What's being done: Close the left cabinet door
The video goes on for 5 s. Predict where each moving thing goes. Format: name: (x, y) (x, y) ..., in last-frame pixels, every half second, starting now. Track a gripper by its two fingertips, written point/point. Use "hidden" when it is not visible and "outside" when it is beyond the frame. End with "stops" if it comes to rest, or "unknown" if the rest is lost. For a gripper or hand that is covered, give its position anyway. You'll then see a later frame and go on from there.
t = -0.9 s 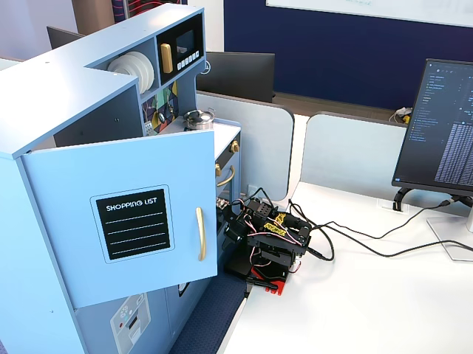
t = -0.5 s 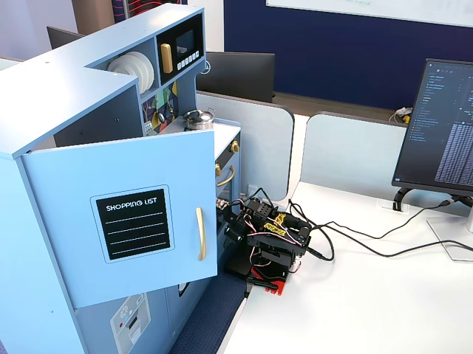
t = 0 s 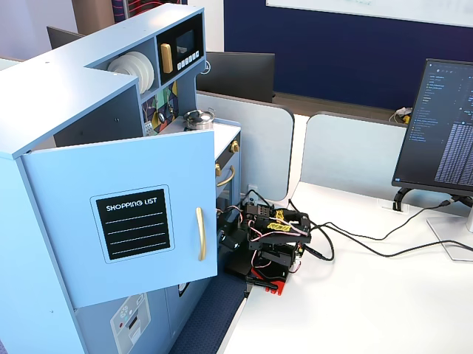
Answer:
light blue cabinet door with shopping list: (129, 215) (129, 215) (129, 215) (129, 215) (127, 213) (120, 203) (112, 197) (104, 192) (97, 190) stops
black robot gripper: (209, 251)/(215, 259) (239, 277)/(251, 282) (244, 298)/(257, 301) (231, 306)/(243, 310) (202, 300)/(213, 306) (168, 280)/(176, 287) (149, 254)/(154, 260) (143, 238)/(147, 246) (162, 240)/(165, 247) (184, 240)/(187, 248) (208, 239)/(212, 247)

